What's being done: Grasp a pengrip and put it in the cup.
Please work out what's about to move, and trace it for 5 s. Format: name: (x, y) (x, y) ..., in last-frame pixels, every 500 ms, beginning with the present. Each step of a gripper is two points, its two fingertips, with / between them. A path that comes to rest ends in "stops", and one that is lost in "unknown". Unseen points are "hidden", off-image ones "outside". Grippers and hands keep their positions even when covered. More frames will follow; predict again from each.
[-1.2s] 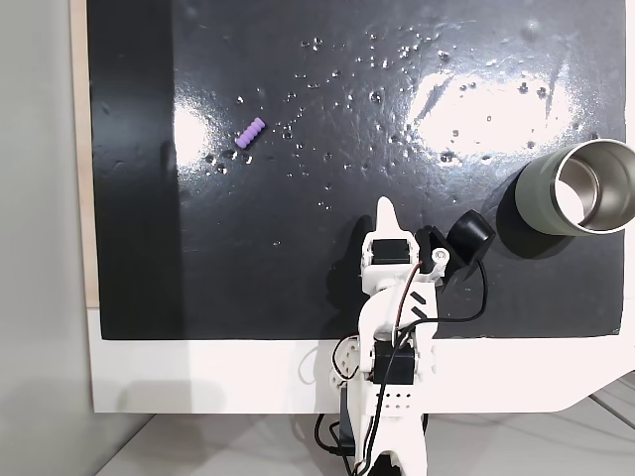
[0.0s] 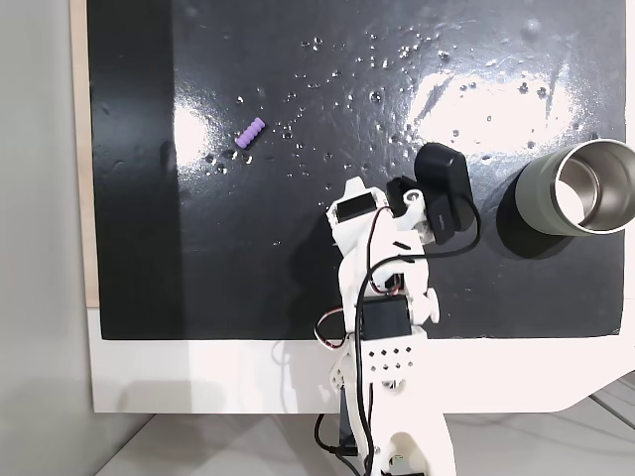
purple pen grip: (250, 133) hidden hidden hidden hidden hidden hidden hidden hidden (598, 195) (626, 189)
gripper: (362, 180)/(362, 180) (323, 138)/(313, 119) (276, 125)/(261, 99) (274, 125)/(258, 100) (267, 130)/(251, 109) (257, 138)/(251, 131) (260, 136)/(259, 135) (365, 90)/(364, 89) (518, 155)/(519, 154) outside outside

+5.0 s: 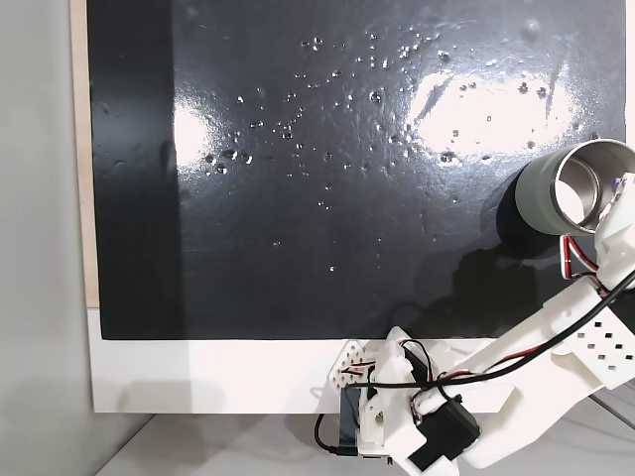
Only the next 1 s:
purple pen grip: (626, 189) (588, 185) (565, 182)

